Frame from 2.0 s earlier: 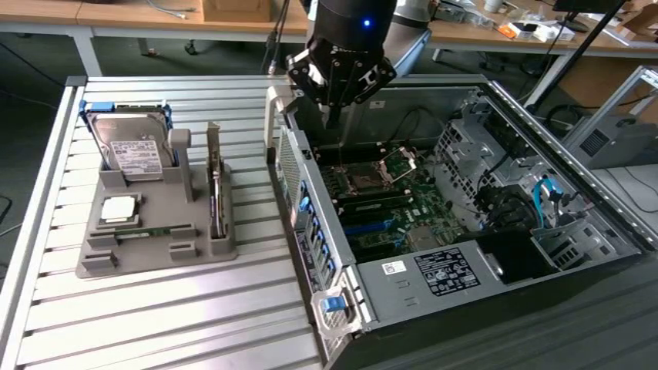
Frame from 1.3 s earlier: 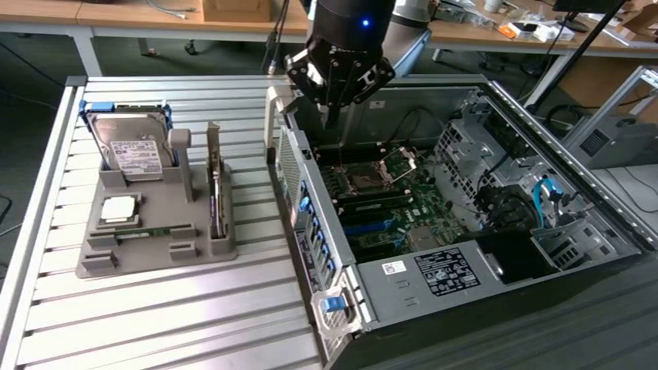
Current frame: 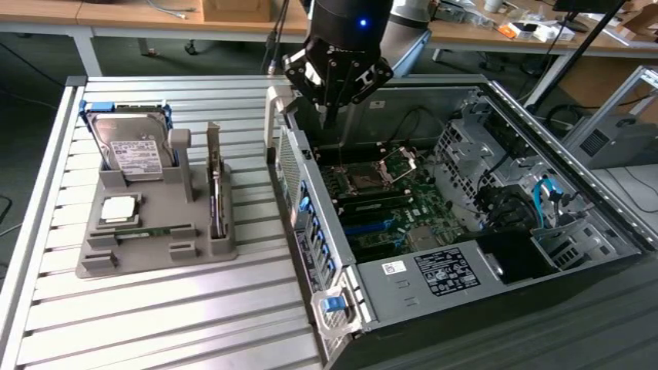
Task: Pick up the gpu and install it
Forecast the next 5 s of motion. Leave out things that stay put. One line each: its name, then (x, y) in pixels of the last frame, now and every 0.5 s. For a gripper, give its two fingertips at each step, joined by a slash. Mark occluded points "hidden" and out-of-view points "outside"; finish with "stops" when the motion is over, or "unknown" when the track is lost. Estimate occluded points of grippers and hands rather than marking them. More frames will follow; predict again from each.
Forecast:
gripper: (326, 124)/(326, 124) (325, 124)/(324, 124) (323, 124)/(323, 124) (322, 124)/(322, 124) (320, 124)/(320, 124) (318, 124)/(317, 124) (315, 124)/(315, 124) (313, 124)/(313, 124) (311, 124)/(311, 124) stops

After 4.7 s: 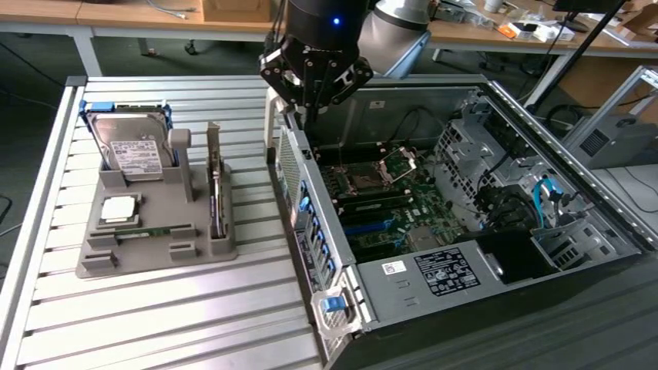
gripper: (307, 125)/(307, 125) (305, 125)/(305, 125) (304, 125)/(303, 125) (301, 125)/(301, 125) (299, 125)/(298, 125) (296, 125)/(296, 125) (294, 125)/(293, 125) (292, 126)/(292, 126) (290, 126)/(290, 126) stops

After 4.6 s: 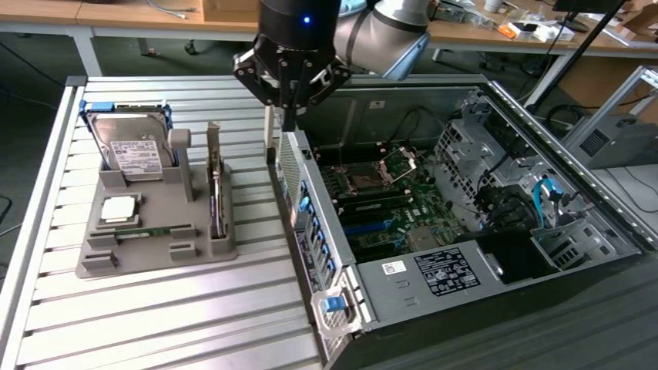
gripper: (287, 126)/(287, 126) (285, 126)/(285, 126) (282, 126)/(282, 126) (279, 126)/(279, 126) (277, 126)/(276, 126) (273, 127)/(273, 127) (271, 127)/(271, 127) (269, 127)/(268, 127) (267, 127)/(266, 127) stops

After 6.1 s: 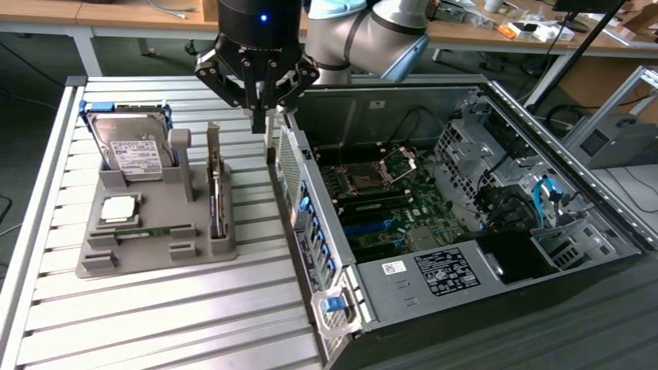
gripper: (258, 127)/(258, 127) (256, 128)/(255, 128) (254, 128)/(253, 128) (252, 128)/(251, 128) (250, 128)/(250, 128) (249, 128)/(248, 128) stops

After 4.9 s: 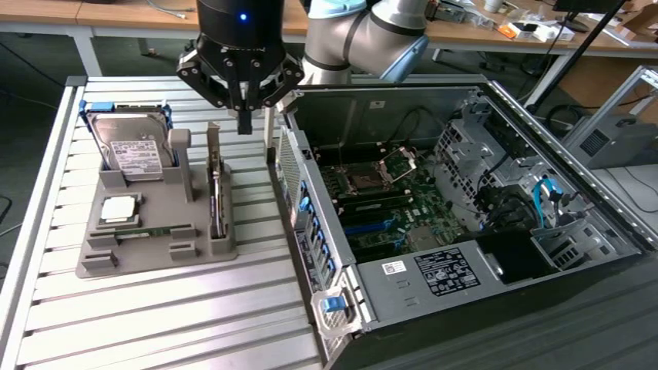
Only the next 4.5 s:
gripper: (244, 128)/(244, 128) (243, 128)/(243, 128) (242, 128)/(242, 128) (241, 128)/(241, 128) (240, 128)/(239, 128) (238, 129)/(238, 129) (236, 129)/(236, 129) stops

